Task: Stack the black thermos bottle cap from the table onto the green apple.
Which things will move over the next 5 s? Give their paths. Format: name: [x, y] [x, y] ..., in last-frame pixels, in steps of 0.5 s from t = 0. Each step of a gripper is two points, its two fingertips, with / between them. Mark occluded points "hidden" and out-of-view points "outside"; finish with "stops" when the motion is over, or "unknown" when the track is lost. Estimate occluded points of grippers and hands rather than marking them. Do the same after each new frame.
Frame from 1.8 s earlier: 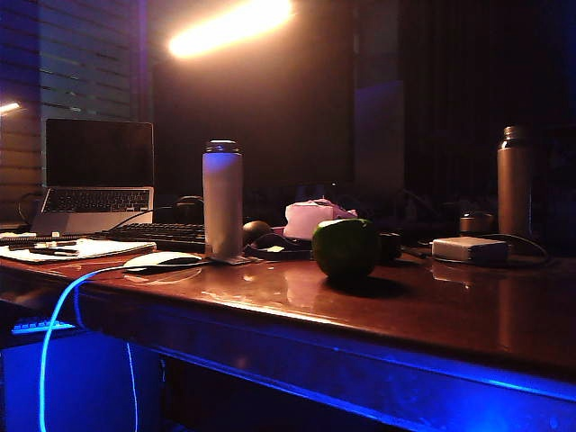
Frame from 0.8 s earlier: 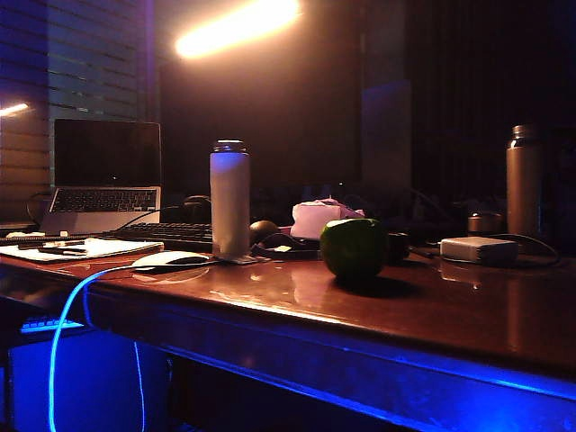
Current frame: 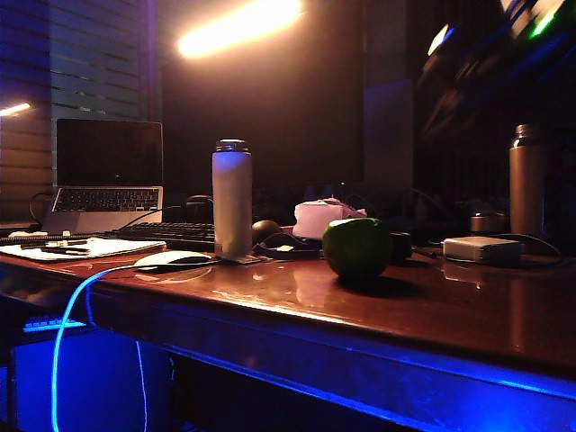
black thermos bottle cap: [392, 247] [392, 247] [392, 247] [392, 247] [392, 247] [394, 237] [394, 171] [371, 144] [355, 164] [360, 175] [363, 179]
robot's right gripper: [427, 128]/[428, 128] [389, 204]/[411, 200] [370, 224]/[406, 214] [367, 249]/[403, 237] [369, 253]/[401, 242] [372, 252]/[398, 244] [376, 181]/[404, 179] [354, 133]/[380, 142] [324, 155]/[352, 169] [331, 168]/[359, 181] [336, 175]/[363, 181]

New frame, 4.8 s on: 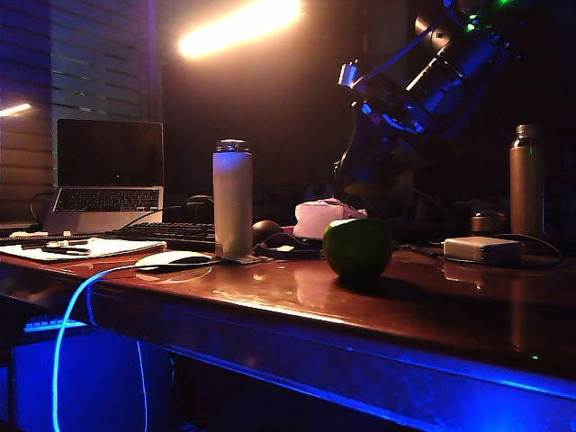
black thermos bottle cap: [364, 179] [359, 188] [355, 198] [359, 199] stops
robot's right gripper: [336, 175]/[363, 182] [331, 184]/[357, 189] [330, 207]/[355, 202] [330, 208]/[355, 202] [328, 208]/[353, 203] [323, 207]/[355, 202] [336, 93]/[347, 93] outside outside outside [574, 126]/[574, 126]

